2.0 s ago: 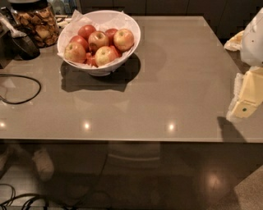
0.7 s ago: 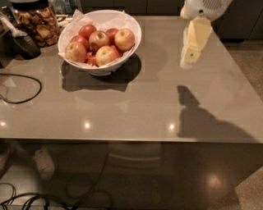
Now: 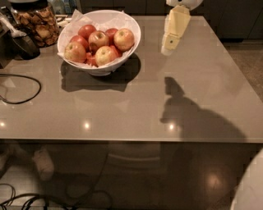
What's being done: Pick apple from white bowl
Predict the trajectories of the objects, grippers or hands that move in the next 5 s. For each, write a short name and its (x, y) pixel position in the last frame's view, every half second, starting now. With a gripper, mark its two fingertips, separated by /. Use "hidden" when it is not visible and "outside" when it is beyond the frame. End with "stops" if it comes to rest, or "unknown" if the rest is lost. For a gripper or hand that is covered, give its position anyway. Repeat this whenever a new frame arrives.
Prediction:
robot gripper: (166, 53)/(171, 7) (160, 50)/(167, 4) (153, 47)/(161, 3) (145, 42)/(153, 1) (142, 41)/(149, 1) (138, 40)/(145, 1) (129, 40)/(137, 2) (125, 41)/(132, 4) (125, 42)/(132, 6) (127, 43)/(134, 8) (128, 45)/(135, 11)

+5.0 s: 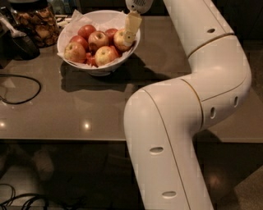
red-yellow apple: (124, 39) (124, 39) (124, 39) (124, 39) (124, 39) (124, 39) (124, 39) (124, 39) (124, 40) (123, 38) (122, 33)
robot gripper: (128, 45)/(135, 11) (127, 46)/(134, 15) (126, 47)/(133, 17) (125, 48)/(131, 18) (124, 49)/(130, 19) (123, 51)/(129, 21) (122, 52)/(128, 24) (124, 52)/(128, 28) (124, 50)/(127, 32) (123, 48)/(126, 30) (121, 43)/(125, 25)

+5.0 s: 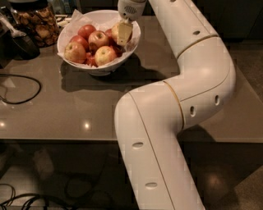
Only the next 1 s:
red-yellow apple: (122, 33) (122, 24) (120, 18)
robot gripper: (121, 43)/(125, 25) (121, 37)/(124, 17) (119, 31)/(123, 11)

